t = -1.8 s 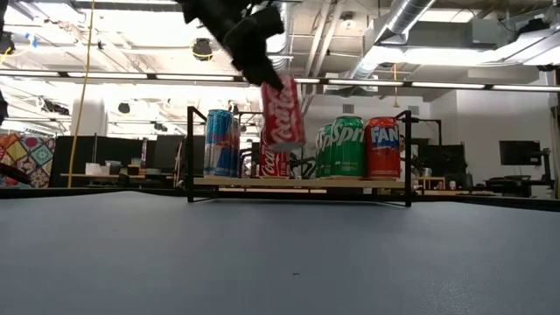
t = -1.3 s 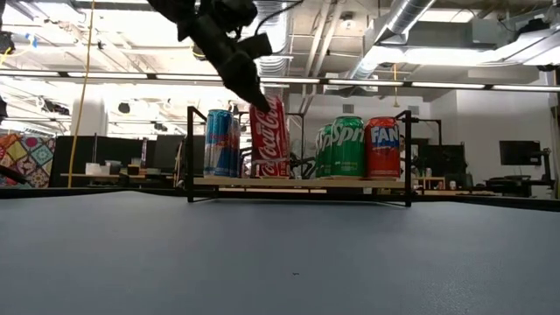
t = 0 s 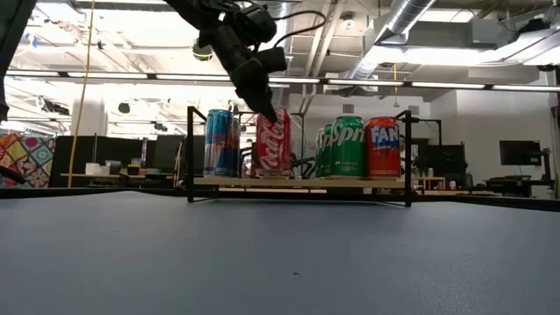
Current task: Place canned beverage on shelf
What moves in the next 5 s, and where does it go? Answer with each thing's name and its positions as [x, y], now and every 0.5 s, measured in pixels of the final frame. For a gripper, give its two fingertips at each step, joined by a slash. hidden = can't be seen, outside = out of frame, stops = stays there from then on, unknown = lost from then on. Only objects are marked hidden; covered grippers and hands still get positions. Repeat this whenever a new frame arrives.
left gripper: [276, 123]/[273, 127] [275, 125]/[272, 129] [274, 128]/[271, 132] [276, 130]/[274, 134] [275, 124]/[274, 132] [272, 113]/[271, 122] [262, 23]/[257, 32] outside outside [152, 0]/[154, 0] [146, 0]/[148, 27]

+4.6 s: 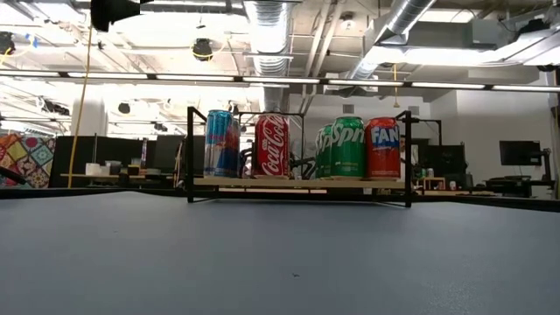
left gripper: [152, 0]/[154, 0] [144, 0]/[146, 34] [153, 33]/[153, 67] [156, 56]/[157, 88] [157, 77]/[156, 108] [157, 78]/[150, 103] [157, 77]/[149, 104] [157, 72]/[148, 106] [157, 73]/[148, 104] [156, 67]/[149, 94] [156, 66]/[150, 90]
right gripper: outside [494, 0]/[466, 0] [459, 10]/[433, 51] [452, 34]/[432, 61] [446, 49]/[428, 75] [437, 62]/[427, 84] [433, 65]/[426, 88] [435, 59]/[426, 86] [435, 55]/[425, 88] [437, 48]/[426, 80] [437, 47]/[427, 77]

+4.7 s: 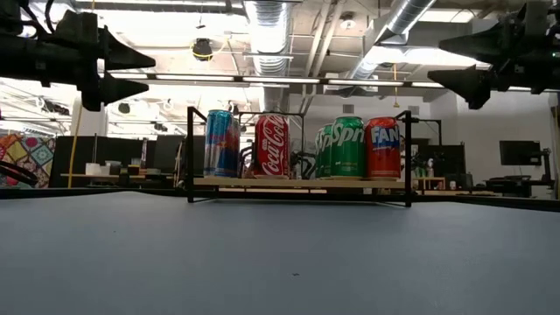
left gripper: [156, 63]/[150, 88] [156, 68]/[150, 92] [157, 72]/[151, 93] [157, 75]/[152, 92] [154, 91]/[151, 102] stops
right gripper: [438, 44]/[427, 74] [437, 49]/[426, 78] [435, 55]/[426, 81] [432, 68]/[426, 89] [431, 79]/[425, 97] stops

